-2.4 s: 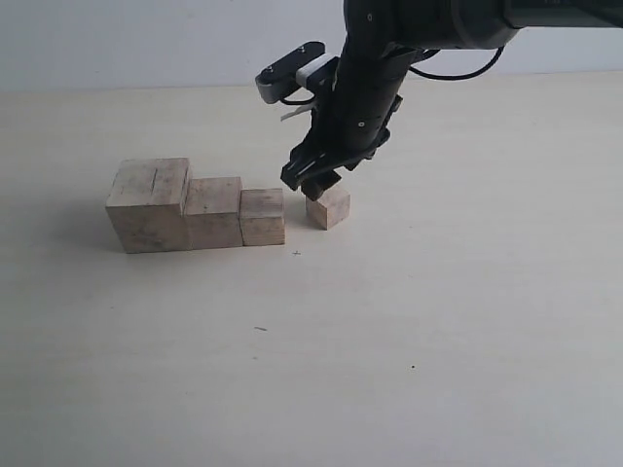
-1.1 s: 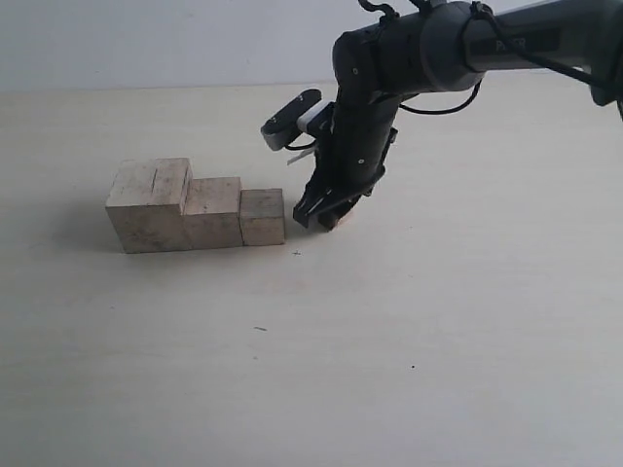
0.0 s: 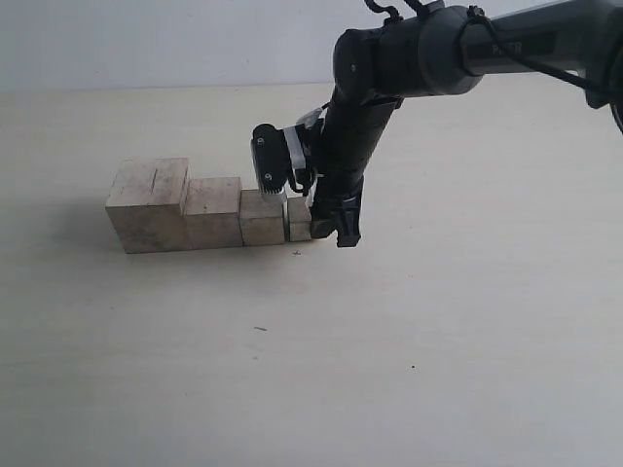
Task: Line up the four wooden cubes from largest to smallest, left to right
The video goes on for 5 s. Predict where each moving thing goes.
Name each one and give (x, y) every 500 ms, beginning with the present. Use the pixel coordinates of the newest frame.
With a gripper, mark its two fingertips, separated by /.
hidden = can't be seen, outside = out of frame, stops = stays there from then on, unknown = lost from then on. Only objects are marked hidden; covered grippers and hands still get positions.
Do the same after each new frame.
robot's right gripper: (317, 239)/(311, 207) (311, 239)/(307, 208) (311, 240)/(307, 207) (307, 231)/(306, 194) (318, 212)/(325, 175) (334, 204)/(352, 176) (337, 204)/(338, 203) (326, 213)/(326, 213) (324, 216)/(325, 216) (329, 138)/(329, 138) (336, 97)/(336, 97)

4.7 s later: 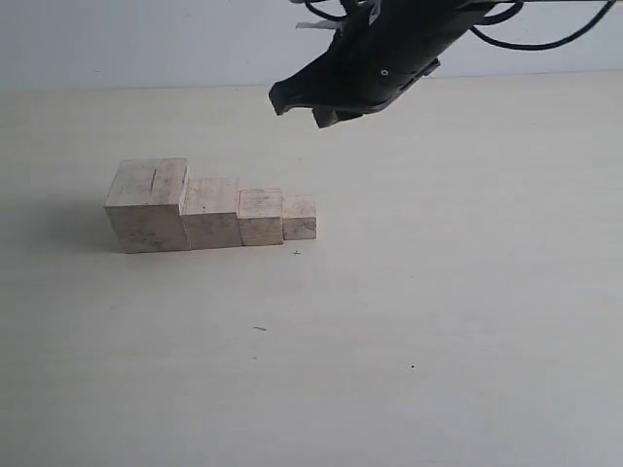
robot's right gripper: (320, 122)/(320, 122) (347, 102)/(347, 102) (343, 93)/(343, 93) (333, 86)/(333, 86) (344, 67)/(345, 67) outside outside outside outside outside outside

